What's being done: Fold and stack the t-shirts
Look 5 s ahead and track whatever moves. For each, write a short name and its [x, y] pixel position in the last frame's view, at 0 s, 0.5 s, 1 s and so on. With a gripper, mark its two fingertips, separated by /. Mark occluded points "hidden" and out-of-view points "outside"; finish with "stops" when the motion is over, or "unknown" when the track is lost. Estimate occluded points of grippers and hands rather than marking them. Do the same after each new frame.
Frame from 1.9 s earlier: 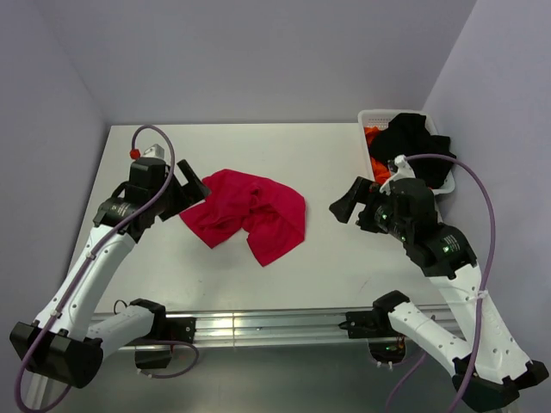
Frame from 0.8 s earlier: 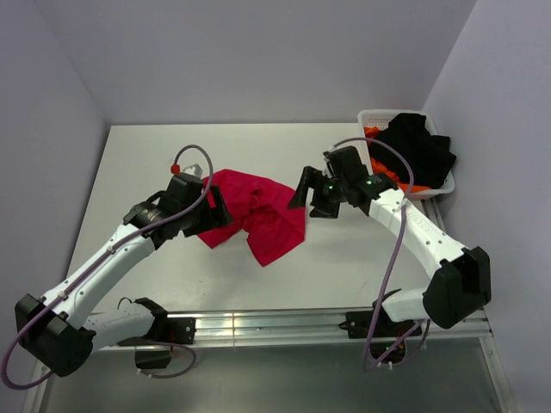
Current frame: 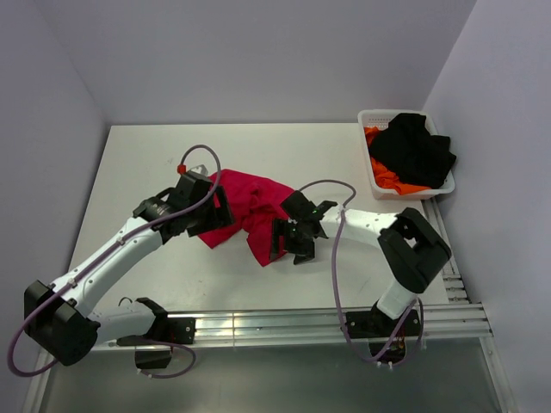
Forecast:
red t-shirt: [249, 213] [247, 212] [248, 211] [255, 212] [259, 213] stops
robot's left gripper: [210, 228]/[234, 220] [202, 232]/[227, 223] [203, 229]/[228, 221] [242, 205]/[266, 204] [231, 218]/[251, 219] [237, 210]/[254, 213] [234, 205]/[243, 206] [235, 199]/[235, 199] [232, 193]/[237, 193] [230, 192]/[230, 192] [169, 163]/[169, 163]
robot's right gripper: [270, 259]/[293, 262] [262, 251]/[274, 253] [281, 249]/[281, 249] [328, 234]/[328, 234] [332, 240]/[332, 240] [333, 240]/[333, 240] [334, 240]/[334, 240] [335, 240]/[335, 240] [336, 237]/[336, 237] [340, 237]/[340, 237] [360, 188]/[360, 188]

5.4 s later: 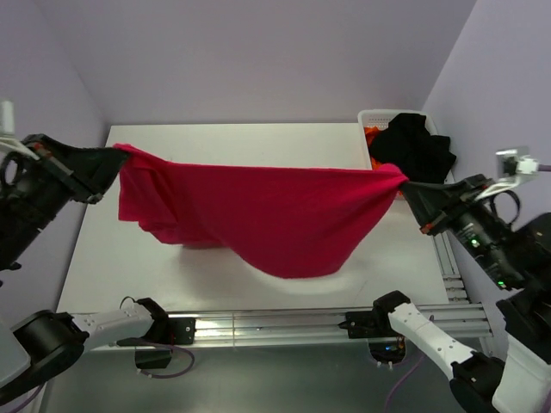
red t-shirt: [263, 211] [288, 200] [266, 208] [274, 227] [262, 204] [257, 197] [257, 197] [257, 197] [261, 200] [271, 205] [271, 206]
robot's left gripper: [130, 146]/[130, 146] [154, 99]/[154, 99] [31, 143]/[31, 143] [194, 105]/[194, 105] [177, 141]/[199, 129] [180, 127]/[202, 115] [188, 199]/[211, 186] [181, 199]/[204, 183] [174, 199]/[197, 183] [173, 206]/[196, 189] [194, 160]/[215, 146]
robot's right gripper: [400, 176]/[400, 176] [435, 134]/[435, 134] [481, 153]/[481, 153] [371, 126]/[371, 126] [344, 126]/[364, 134] [349, 130]/[372, 142] [310, 199]/[310, 199] [298, 217]/[298, 217] [319, 233]/[319, 233] [346, 236]/[347, 237] [344, 200]/[354, 205]

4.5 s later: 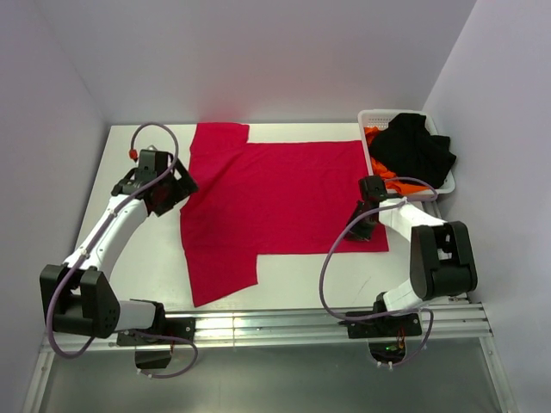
red t-shirt: [271, 206] [271, 206] [270, 205] [244, 198] [242, 196] [241, 195] [238, 196] [233, 198] stops
robot's left gripper: [173, 206]/[196, 189] [196, 158]/[217, 144] [202, 166]/[222, 154] [164, 157]/[183, 145] [153, 135]/[173, 119] [202, 235]/[225, 222] [195, 244]/[218, 230] [174, 246]/[198, 231] [161, 223]/[185, 202] [175, 298]/[196, 276] [170, 295]/[186, 275]
robot's right gripper: [345, 236]/[349, 238] [346, 200]/[352, 203] [352, 199]/[352, 199] [347, 187]/[347, 187] [348, 181]/[352, 183] [346, 205]/[346, 205] [349, 207]/[349, 207] [351, 208]/[351, 208] [343, 207]/[360, 214] [345, 228]/[361, 235] [343, 223]/[359, 229]

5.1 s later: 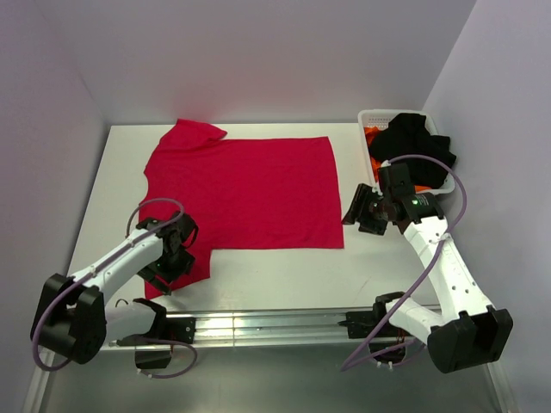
red t-shirt: [231, 200] [231, 200] [231, 200] [231, 200] [231, 199] [232, 199] [233, 200] [239, 195] [238, 183] stops
robot's left gripper: [169, 293]/[185, 274] [179, 293]/[193, 274] [189, 282]/[191, 279] [189, 276]/[189, 276] [185, 265]/[185, 265] [176, 266]/[176, 266] [174, 264]/[174, 264] [178, 237]/[178, 237] [184, 187]/[201, 177] [173, 180]/[197, 166] [185, 220]/[185, 220]
robot's right gripper: [343, 221]/[358, 228] [340, 219]/[356, 226] [340, 218]/[353, 223] [336, 243]/[351, 250] [335, 235]/[347, 243] [335, 240]/[345, 246] [341, 242]/[341, 242] [347, 226]/[347, 226] [337, 186]/[345, 191] [334, 188]/[357, 200] [350, 200]/[350, 200]

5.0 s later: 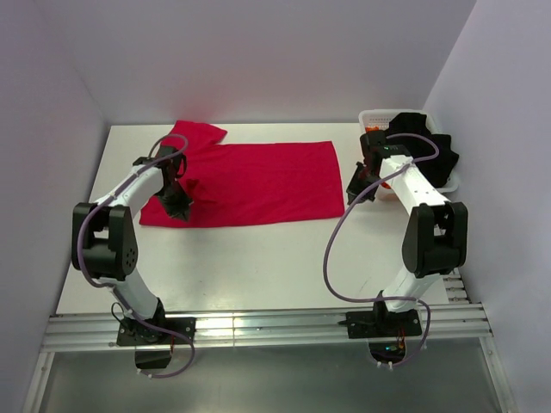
robot's left gripper: [187, 220]/[187, 220] [180, 218]/[194, 201] [182, 218]/[187, 196] [180, 211]/[179, 188] [185, 206]/[183, 187] [185, 196]/[182, 179] [184, 192]/[182, 180] [182, 182]/[182, 182] [169, 162]/[168, 138] [164, 160]/[167, 135] [187, 171]/[187, 171]
robot's right gripper: [350, 203]/[350, 203] [352, 212]/[352, 212] [355, 220]/[355, 220] [355, 224]/[355, 224] [355, 224]/[355, 224] [355, 226]/[355, 226] [354, 227]/[354, 227] [355, 227]/[355, 227] [356, 227]/[356, 227] [355, 226]/[355, 226] [355, 217]/[355, 217]

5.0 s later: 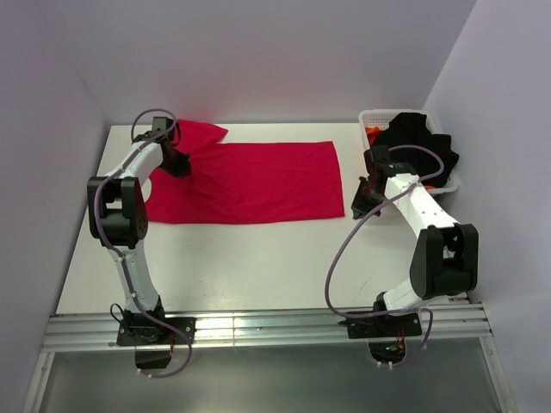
robot's left gripper: [189, 174]/[189, 174] [182, 184]/[182, 184] [185, 188]/[185, 188] [200, 178]/[200, 178] [187, 182]/[207, 163] [139, 232]/[153, 208] [145, 232]/[156, 209] [152, 217]/[152, 217] [150, 217]/[150, 217] stops
robot's right gripper: [355, 217]/[355, 217] [357, 222]/[357, 222] [357, 222]/[357, 222] [357, 222]/[357, 222] [339, 212]/[365, 224] [330, 207]/[353, 220] [329, 204]/[352, 217] [326, 205]/[347, 217] [324, 214]/[343, 226] [326, 208]/[341, 217] [335, 211]/[335, 211]

